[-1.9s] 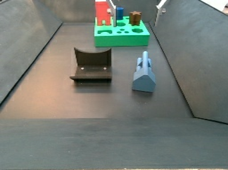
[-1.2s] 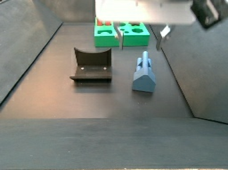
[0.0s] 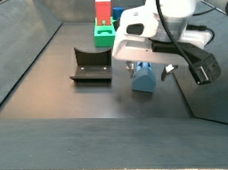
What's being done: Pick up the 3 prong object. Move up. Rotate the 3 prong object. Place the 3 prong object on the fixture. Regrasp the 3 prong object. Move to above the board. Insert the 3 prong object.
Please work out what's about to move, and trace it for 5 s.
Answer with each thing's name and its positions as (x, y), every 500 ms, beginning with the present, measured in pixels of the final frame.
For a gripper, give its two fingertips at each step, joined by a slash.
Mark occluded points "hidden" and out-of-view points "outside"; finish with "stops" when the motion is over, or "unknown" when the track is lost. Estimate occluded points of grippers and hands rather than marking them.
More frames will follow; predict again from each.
blue three-prong object: (144, 73) (145, 73) (148, 73) (147, 74) (147, 70) (147, 64) (147, 54) (147, 46) (150, 43) (155, 45) (159, 47)
gripper: (133, 77)/(160, 79) (134, 82)/(160, 86) (141, 85)/(153, 86) (139, 83)/(151, 85) (138, 84)/(150, 86) (139, 75)/(152, 78) (137, 64)/(150, 67) (138, 53)/(152, 56) (139, 52)/(151, 57) (140, 52)/(150, 58) (142, 51)/(148, 58)

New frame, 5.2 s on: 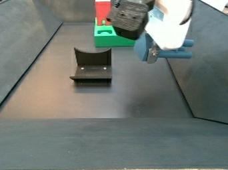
blue three-prong object: (161, 48) (163, 52) (166, 55) (164, 58) (159, 60) (153, 60) (151, 68) (149, 78) (147, 84) (147, 86) (145, 87)
gripper: (143, 51)/(147, 58) (145, 51)/(145, 58) (147, 52)/(143, 58) (149, 52)/(141, 57) (151, 53)/(139, 56) (151, 55)/(138, 55) (151, 61)/(138, 61) (149, 70)/(137, 70) (148, 76)/(136, 76) (147, 78)/(136, 78) (154, 75)/(128, 75)

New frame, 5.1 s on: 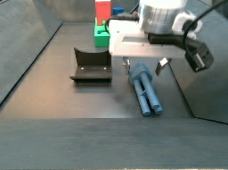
gripper: (155, 74)/(129, 73) (157, 64)/(129, 64) (158, 57)/(131, 60) (154, 57)/(133, 66) (150, 55)/(137, 69) (146, 54)/(142, 70) (141, 54)/(148, 71) (137, 54)/(153, 70) (133, 55)/(156, 69) (131, 57)/(158, 66) (130, 60)/(158, 63)

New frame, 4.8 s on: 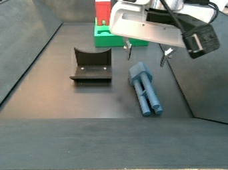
gripper: (130, 59)/(159, 65) (130, 61)/(158, 63) (130, 68)/(157, 70) (129, 75)/(155, 76) (129, 78)/(154, 80) (129, 80)/(154, 82) stops

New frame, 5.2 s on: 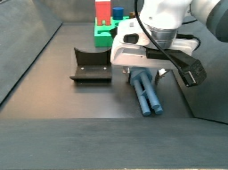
blue three-prong object: (145, 87) (145, 86) (147, 76) (149, 67) (151, 56) (155, 45) (158, 33) (153, 29) (140, 31) (127, 26) (115, 21)
gripper: (129, 80)/(154, 82) (135, 79)/(147, 80) (137, 71)/(149, 72) (137, 64)/(150, 65) (138, 54)/(152, 55) (140, 45)/(154, 46) (142, 33)/(157, 35) (136, 32)/(151, 33) (127, 36)/(141, 37) (118, 38)/(132, 39) (105, 21)/(118, 22)

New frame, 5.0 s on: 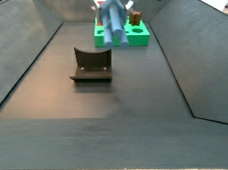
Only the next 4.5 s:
blue three-prong object: (115, 21) (105, 21) (96, 21) (94, 24) (96, 41) (95, 48) (94, 51) stops
gripper: (105, 21)/(118, 22) (92, 13)/(105, 14) (87, 11)/(99, 11) (87, 10)/(100, 10) (89, 29)/(101, 29) (90, 42)/(101, 42) (85, 42)/(105, 42) (80, 29)/(106, 29) (77, 10)/(105, 10) outside

